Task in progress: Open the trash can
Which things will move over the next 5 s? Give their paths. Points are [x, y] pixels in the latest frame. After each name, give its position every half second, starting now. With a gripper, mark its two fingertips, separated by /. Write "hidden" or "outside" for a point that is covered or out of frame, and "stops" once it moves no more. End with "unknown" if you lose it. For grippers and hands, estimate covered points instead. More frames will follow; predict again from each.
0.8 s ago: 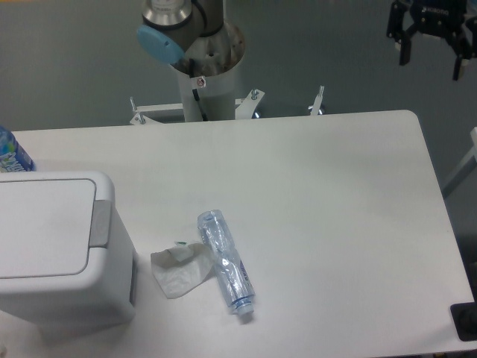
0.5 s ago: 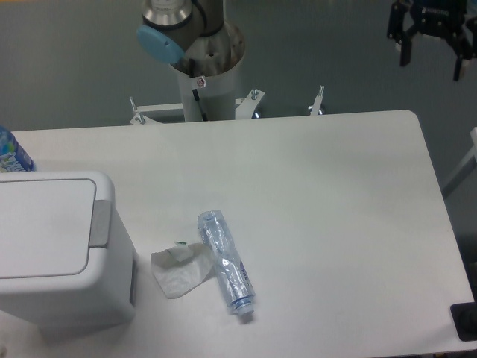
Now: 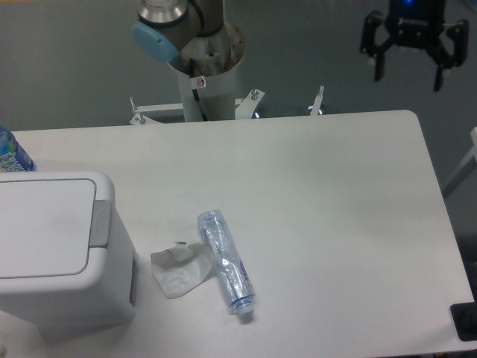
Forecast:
gripper: [437, 88]/[382, 79] [360, 128]/[299, 128] [273, 173]/[214, 174] [229, 207]/[169, 209] [188, 226]/[129, 223] [170, 230]/[111, 226] [165, 230]/[106, 226] [165, 229]/[106, 226] [166, 232]/[107, 229] [166, 232]/[107, 229] [257, 215]/[194, 224]

